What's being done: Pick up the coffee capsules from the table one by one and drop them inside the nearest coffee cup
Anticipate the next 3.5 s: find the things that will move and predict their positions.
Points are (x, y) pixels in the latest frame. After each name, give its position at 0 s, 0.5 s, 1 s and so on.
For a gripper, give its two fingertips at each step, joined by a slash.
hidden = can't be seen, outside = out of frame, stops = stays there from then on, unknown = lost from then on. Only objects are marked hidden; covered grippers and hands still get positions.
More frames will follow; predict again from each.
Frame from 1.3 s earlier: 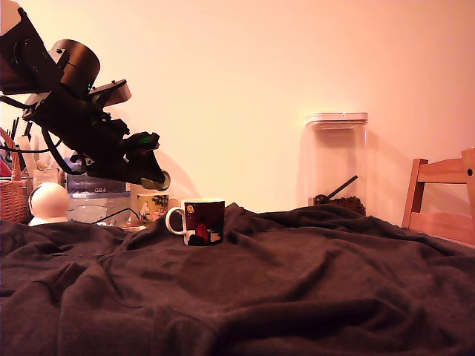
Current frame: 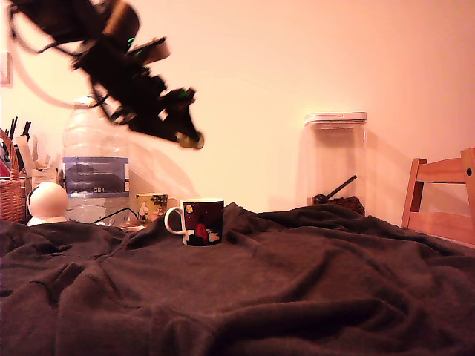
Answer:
gold coffee capsule: (191, 139) (201, 173) (200, 186) (198, 187) hidden hidden hidden hidden
gripper: (181, 141)/(198, 139) (192, 180)/(209, 179) (188, 184)/(204, 184) (187, 186)/(204, 186) (180, 184)/(211, 184) (187, 181)/(207, 181) (199, 134)/(201, 134) (183, 101)/(184, 101)

